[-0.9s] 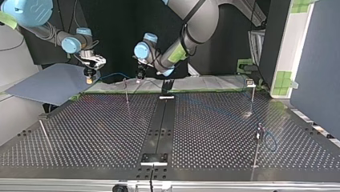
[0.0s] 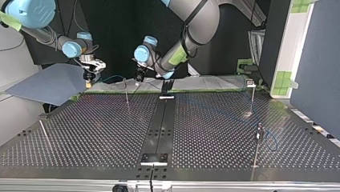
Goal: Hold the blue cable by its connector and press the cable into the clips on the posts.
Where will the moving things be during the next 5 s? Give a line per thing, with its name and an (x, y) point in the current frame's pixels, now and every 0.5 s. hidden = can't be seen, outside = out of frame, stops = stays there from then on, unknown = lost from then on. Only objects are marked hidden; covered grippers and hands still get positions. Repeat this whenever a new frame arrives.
blue cable: (211, 109) (211, 110) (211, 110) (211, 108) (211, 109) (211, 107) (211, 101) (211, 94) (211, 95) (211, 97) (211, 100)
robot's left gripper: (138, 85) (138, 86) (138, 92) (144, 96) (147, 99) (148, 98) (148, 95) (143, 88) (143, 81) (131, 74) (130, 75)
robot's right gripper: (91, 84) (92, 85) (89, 91) (88, 95) (87, 96) (89, 96) (91, 96) (93, 96) (94, 96) stops

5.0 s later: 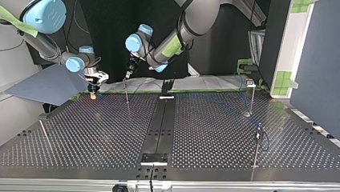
robot's left gripper: (130, 75) (130, 74) (131, 71) (128, 72) (129, 75) (132, 76) (138, 73) (148, 65) (157, 53) (163, 48) (163, 48)
robot's right gripper: (96, 95) (97, 95) (97, 94) (98, 94) (99, 94) (100, 94) (100, 94) (102, 94) stops

